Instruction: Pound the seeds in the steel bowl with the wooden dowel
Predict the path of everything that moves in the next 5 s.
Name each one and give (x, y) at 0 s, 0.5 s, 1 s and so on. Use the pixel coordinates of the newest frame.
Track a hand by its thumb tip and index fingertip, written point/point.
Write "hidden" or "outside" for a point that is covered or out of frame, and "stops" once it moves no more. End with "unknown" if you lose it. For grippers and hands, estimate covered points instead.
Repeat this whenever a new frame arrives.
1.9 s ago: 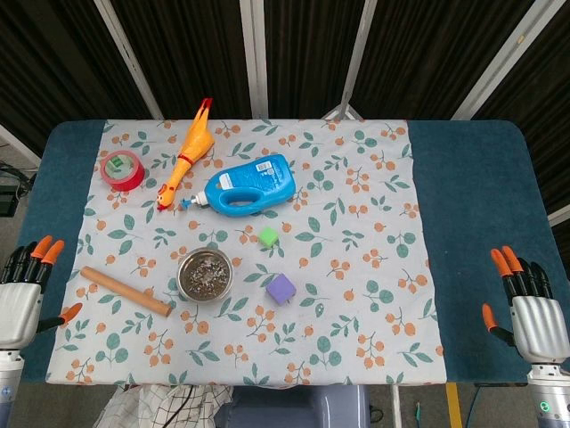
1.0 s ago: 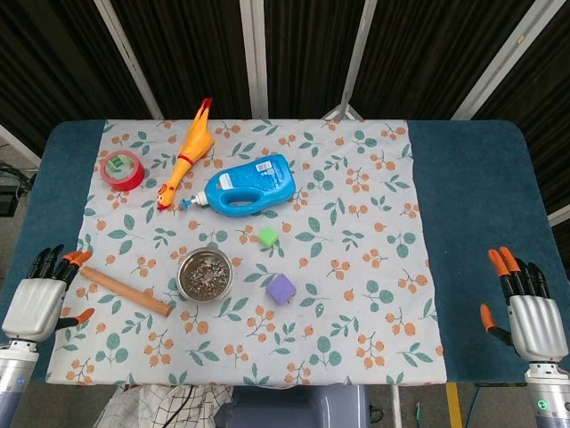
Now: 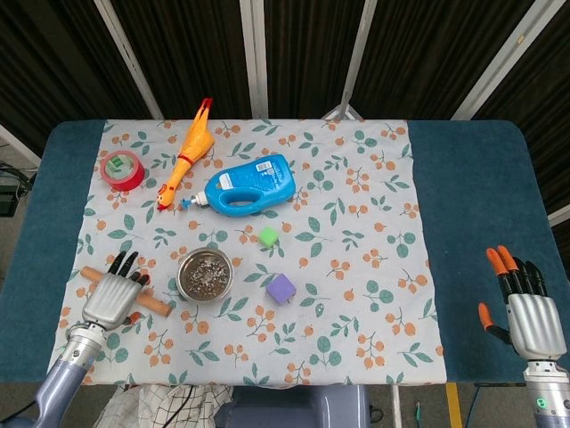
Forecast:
wooden dowel: (126, 292) (126, 292) (126, 293) (122, 309) (128, 292) (141, 264) (178, 250) (194, 254) (199, 264) stops
left robot hand: (130, 320)/(148, 280) (138, 322)/(156, 286) (149, 317)/(159, 288) (157, 309)/(160, 287) (155, 291)/(154, 268) (167, 261)/(163, 239) (189, 250)/(182, 228) (199, 257)/(196, 237) (203, 266)/(202, 247) stops

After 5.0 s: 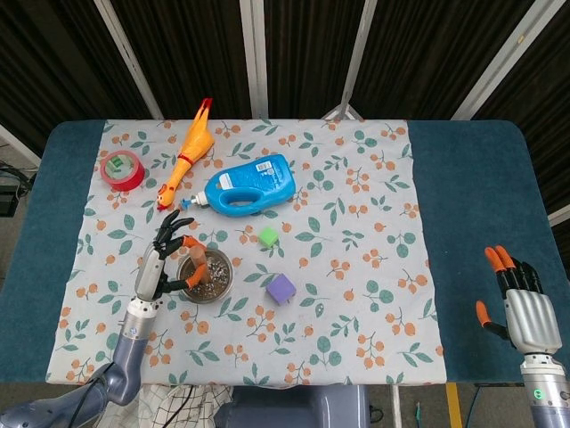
wooden dowel: (200, 265) (200, 263) (198, 264) (198, 266) (198, 268) (198, 259) (160, 239) (101, 245) (96, 262) (103, 273) (114, 272)
left robot hand: (205, 265)/(204, 248) (203, 264)/(203, 247) (201, 265)/(201, 247) (201, 268)/(201, 250) (199, 270)/(201, 252) (199, 264)/(199, 245) (167, 247)/(166, 227) (126, 249)/(125, 231) (125, 265)/(127, 246) (133, 276)/(137, 257) (138, 283)/(145, 260)

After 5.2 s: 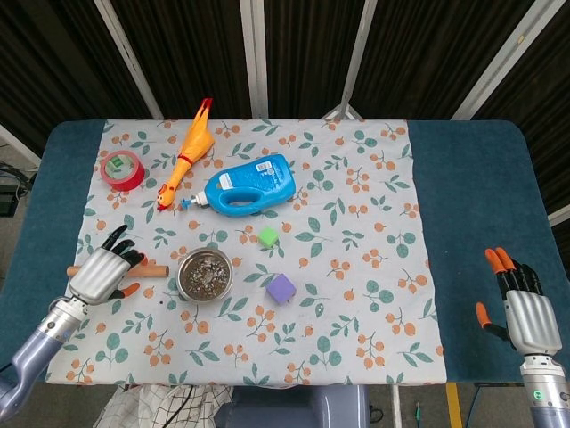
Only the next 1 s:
left robot hand: (138, 284)/(146, 260) (132, 273)/(138, 239) (68, 285)/(39, 225)

